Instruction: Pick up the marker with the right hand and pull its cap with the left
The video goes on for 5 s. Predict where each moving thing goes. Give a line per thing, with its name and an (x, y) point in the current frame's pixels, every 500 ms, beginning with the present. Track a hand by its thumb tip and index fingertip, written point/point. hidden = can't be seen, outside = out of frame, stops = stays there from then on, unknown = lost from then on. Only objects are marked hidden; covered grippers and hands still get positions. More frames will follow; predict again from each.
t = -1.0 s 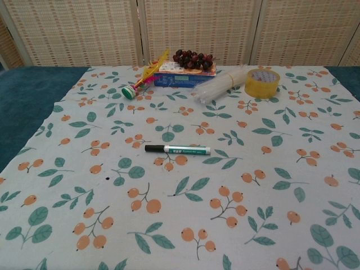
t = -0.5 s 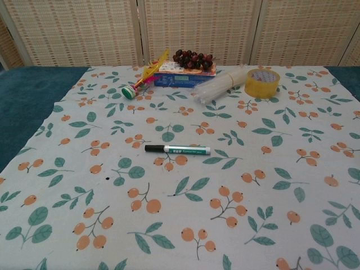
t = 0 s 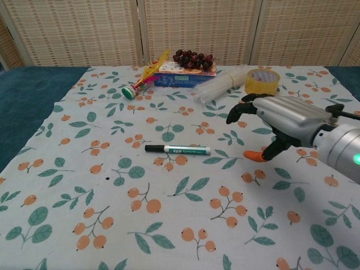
green and white marker: (186, 150) (186, 150) (187, 151) (190, 152) (190, 155) (187, 154) (192, 128) (187, 104) (159, 90) (144, 92) (132, 97)
black marker cap: (155, 148) (155, 148) (155, 151) (158, 152) (156, 155) (154, 155) (159, 116) (159, 78) (132, 56) (115, 57) (101, 62)
left robot hand: outside outside outside outside outside outside outside (0, 49)/(21, 36) (60, 60)/(75, 52) (87, 66)/(99, 55) (94, 69)/(106, 60)
right robot hand: (245, 154)/(228, 122) (203, 152)/(196, 135) (188, 156)/(184, 143) (185, 156)/(182, 147) (184, 160)/(181, 150) (182, 160)/(180, 150) (188, 132)/(188, 120) (182, 105)/(184, 94) (154, 90)/(158, 79) (137, 92)/(141, 82) (124, 96)/(129, 86)

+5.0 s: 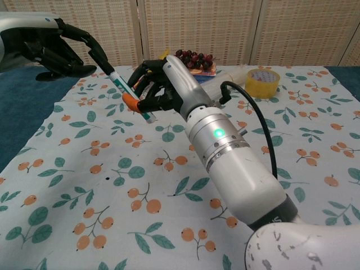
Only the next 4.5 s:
green and white marker: (132, 97) (126, 99) (124, 100) (126, 101) (124, 102) (142, 105) (174, 135) (191, 153) (195, 155) (195, 154)
black marker cap: (101, 62) (96, 64) (93, 64) (94, 66) (94, 63) (80, 51) (79, 109) (93, 148) (106, 152) (106, 152)
left robot hand: (94, 69)/(106, 60) (100, 68)/(107, 61) (101, 74)/(105, 69) (100, 78)/(105, 74) (100, 76)/(105, 72) (87, 64)/(92, 61) (81, 122)/(86, 118) (87, 157)/(97, 141) (90, 152)/(110, 113) (91, 144)/(111, 102)
right robot hand: (124, 96)/(129, 86) (119, 98)/(124, 88) (116, 99)/(122, 88) (118, 100)/(124, 89) (117, 102)/(123, 92) (138, 108)/(142, 97) (173, 139)/(173, 128) (194, 152)/(186, 129) (205, 142)/(189, 97) (210, 137)/(195, 87)

